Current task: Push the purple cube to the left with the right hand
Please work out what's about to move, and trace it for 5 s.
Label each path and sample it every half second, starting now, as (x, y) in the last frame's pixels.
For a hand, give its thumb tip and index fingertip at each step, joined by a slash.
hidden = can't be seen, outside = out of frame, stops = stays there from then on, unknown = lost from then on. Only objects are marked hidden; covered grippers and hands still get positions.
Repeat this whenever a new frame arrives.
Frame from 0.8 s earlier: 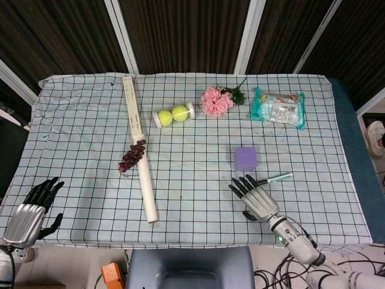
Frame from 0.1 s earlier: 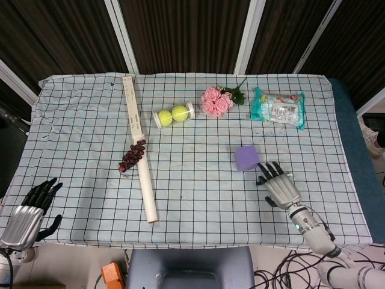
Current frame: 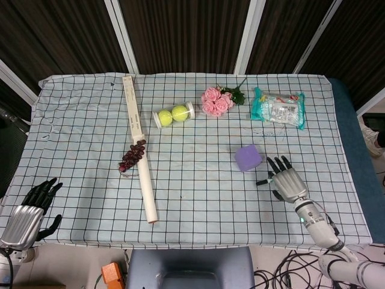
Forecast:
purple cube: (248, 158) (248, 158) (248, 158) (248, 158) (248, 158) (247, 158) (243, 158) (227, 157) (208, 155) (199, 155) (199, 155)
marker pen with black cap: (274, 179) (274, 179) (275, 180) (289, 173) (292, 158) (283, 155) (271, 158) (255, 158) (236, 158) (239, 160) (255, 164)
left hand: (60, 215)/(62, 183) (60, 214)/(61, 183) (60, 214)/(61, 183) (61, 214)/(63, 183) (63, 212)/(66, 180) (65, 210)/(69, 179) (66, 210)/(69, 179) (65, 211)/(68, 180) (63, 212)/(66, 180) stops
right hand: (273, 191)/(267, 157) (274, 184)/(270, 151) (275, 183)/(271, 151) (290, 176)/(287, 144) (293, 160)/(288, 129) (283, 157)/(276, 126) (270, 160)/(262, 130) (254, 161)/(245, 130) (236, 160)/(226, 130) (239, 163)/(230, 132) (256, 170)/(248, 140)

